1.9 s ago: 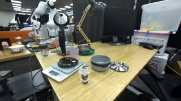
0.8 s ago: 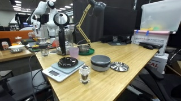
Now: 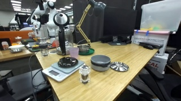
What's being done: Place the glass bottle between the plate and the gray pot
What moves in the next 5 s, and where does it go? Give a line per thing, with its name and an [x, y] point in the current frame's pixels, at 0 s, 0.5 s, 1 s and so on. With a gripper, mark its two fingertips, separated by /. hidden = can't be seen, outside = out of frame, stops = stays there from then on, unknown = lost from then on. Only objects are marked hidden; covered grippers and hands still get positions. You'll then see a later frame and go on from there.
black robot gripper: [35, 1]/[42, 10] [43, 5]/[51, 12] [50, 11]/[61, 17] [55, 20]/[68, 25] [58, 27]/[73, 31] [61, 32]/[78, 34] [71, 47]/[87, 47] [72, 49]/[89, 49] [72, 57]/[88, 58] [74, 66]/[90, 66] [78, 73]/[92, 73]

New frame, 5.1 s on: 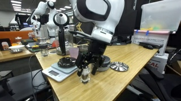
clear glass pepper bottle: [85, 74] [91, 72] [97, 70] [103, 52] [98, 46] [95, 45] [94, 44] [93, 43] [93, 47] [91, 50] [91, 51]
black robot gripper: [79, 75]/[93, 74] [87, 73]/[97, 73] [94, 70]/[102, 72] [101, 53]/[108, 55] [96, 47]/[102, 48] [94, 45]/[100, 46] [93, 45]/[98, 45] [92, 44]/[96, 44] [92, 48]/[96, 48] [91, 51]/[95, 51] [90, 52]/[95, 52]

